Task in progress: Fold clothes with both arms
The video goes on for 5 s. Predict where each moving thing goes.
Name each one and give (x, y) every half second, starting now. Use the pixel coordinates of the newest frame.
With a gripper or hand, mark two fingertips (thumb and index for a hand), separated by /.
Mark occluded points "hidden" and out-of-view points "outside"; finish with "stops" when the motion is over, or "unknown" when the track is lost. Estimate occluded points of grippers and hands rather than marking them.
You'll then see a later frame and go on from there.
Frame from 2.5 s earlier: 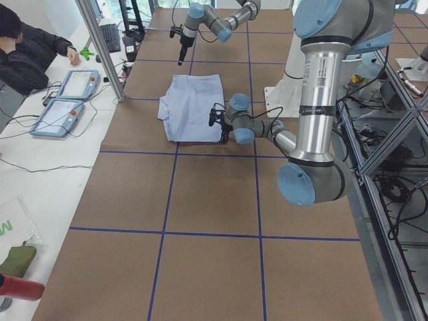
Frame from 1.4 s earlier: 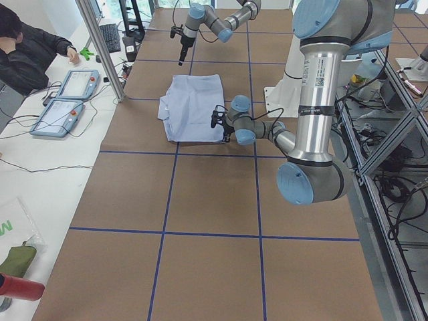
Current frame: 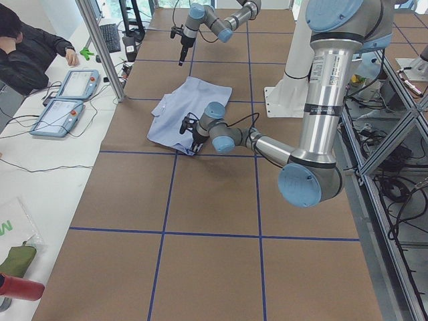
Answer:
light blue shirt: (188, 115) (181, 118) (176, 120) (174, 121) stops
robot's left gripper: (194, 150)/(194, 150) (154, 152)/(154, 152) (130, 136)/(130, 136) (130, 132)/(135, 127) (135, 137)/(144, 125) (137, 138)/(146, 126) stops
robot's right gripper: (181, 67)/(183, 59) (181, 67)/(183, 59) (182, 67)/(184, 60) (184, 72)/(187, 65) (196, 87)/(202, 81) (205, 94)/(212, 90) (204, 96)/(212, 92) (203, 99)/(210, 94) (204, 100)/(210, 96) (205, 100)/(209, 97) (206, 96)/(207, 96)

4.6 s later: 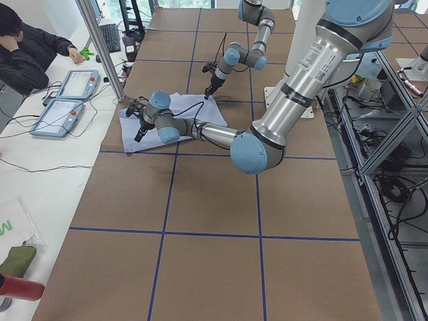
light blue shirt: (171, 122) (171, 122) (171, 121) (171, 121) (171, 121) (171, 121) (171, 121) (171, 121) (174, 119) (187, 113) (200, 106)
robot's left gripper: (138, 141)/(147, 128) (139, 138)/(147, 125) (159, 129)/(165, 115) (200, 125)/(202, 109) (215, 129)/(214, 115) (220, 128)/(218, 117) (223, 128)/(222, 117) (224, 128)/(222, 118) (222, 123)/(222, 122) (225, 111)/(225, 111) (238, 87)/(238, 87)
robot's right gripper: (205, 100)/(209, 97) (206, 95)/(207, 95) (206, 92)/(206, 92) (205, 92)/(206, 91) (205, 91)/(206, 91) (205, 91)/(205, 91) (205, 91)/(205, 91) (205, 91)/(205, 91) (205, 91)/(205, 90) (208, 82)/(209, 82) (226, 66)/(226, 65)

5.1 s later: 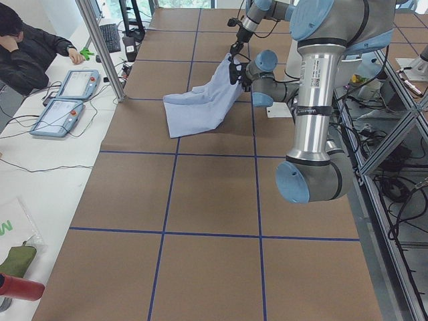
light blue shirt: (204, 104) (211, 103) (208, 104) (205, 106) (202, 109) (199, 109) (197, 110) stops
robot's left gripper: (241, 82)/(241, 82) (242, 81)/(242, 81) (223, 90)/(223, 90) (201, 101)/(201, 101) (182, 115)/(182, 115) (175, 123)/(175, 123) (172, 126)/(172, 121) (163, 125)/(168, 112) (162, 134)/(171, 120) (150, 158)/(166, 146) (156, 196)/(173, 178)
robot's right gripper: (231, 61)/(231, 61) (232, 59)/(232, 59) (217, 69)/(217, 68) (194, 83)/(194, 83) (183, 92)/(183, 92) (182, 93)/(183, 93) (180, 93)/(182, 91) (174, 84)/(181, 77) (183, 50)/(185, 42) (195, 12)/(193, 5) (216, 4)/outside

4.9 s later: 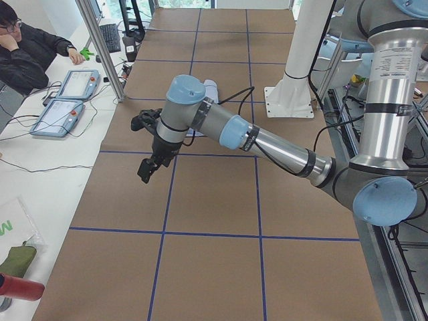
human hand on the left: (13, 37)/(5, 35) (13, 37)/(5, 35) (12, 37)/(4, 34) (12, 37)/(4, 34) (13, 36)/(6, 32) (14, 35)/(7, 31) (15, 32)/(8, 27) (16, 28)/(8, 22) (16, 26)/(8, 20) (14, 26)/(6, 21) (12, 30)/(4, 26)
robot's left gripper: (147, 185)/(166, 170) (177, 220)/(189, 197) (193, 242)/(201, 217) (198, 244)/(205, 218) (208, 249)/(213, 222) stops
robot's right gripper: (210, 3)/outside (220, 7)/(220, 1) (219, 14)/(218, 8) (223, 12)/(222, 6) (229, 11)/(227, 5) stops

